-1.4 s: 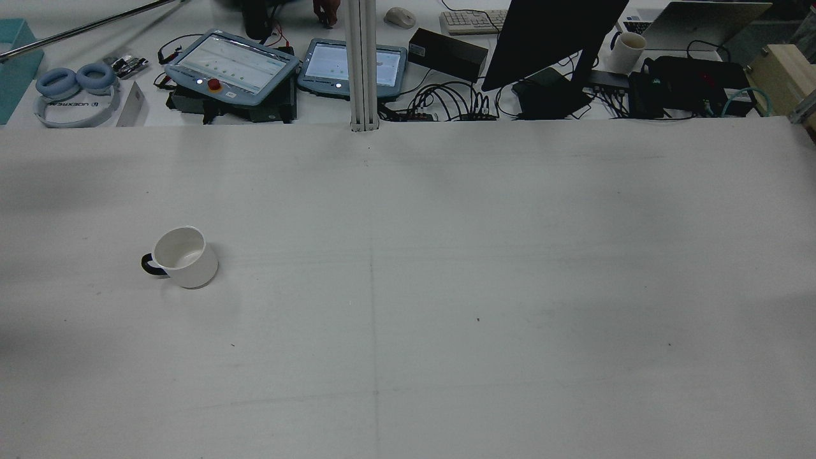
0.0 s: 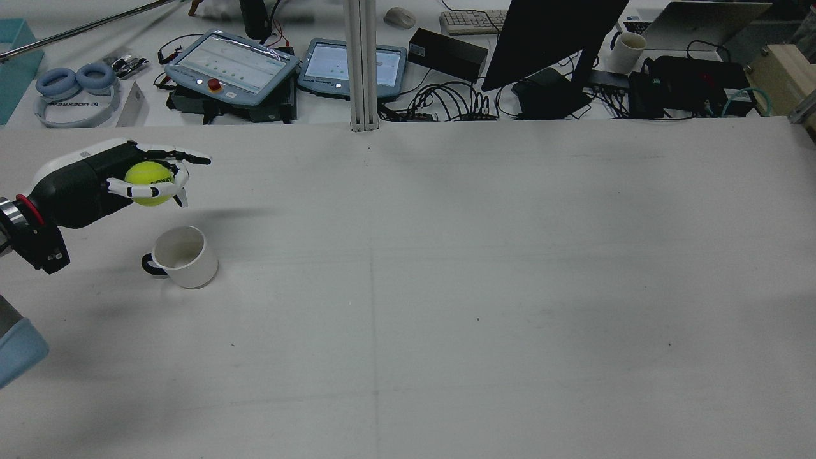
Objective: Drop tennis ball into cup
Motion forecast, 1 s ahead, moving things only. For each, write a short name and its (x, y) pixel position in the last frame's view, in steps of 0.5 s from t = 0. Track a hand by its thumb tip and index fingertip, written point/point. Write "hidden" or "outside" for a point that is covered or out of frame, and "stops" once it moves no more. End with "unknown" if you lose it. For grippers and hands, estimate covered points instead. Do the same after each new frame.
yellow tennis ball: (149, 184) (167, 237) (183, 252)
robot hand: (177, 189)/(210, 161) (174, 194)/(202, 152) (159, 165)/(191, 119)

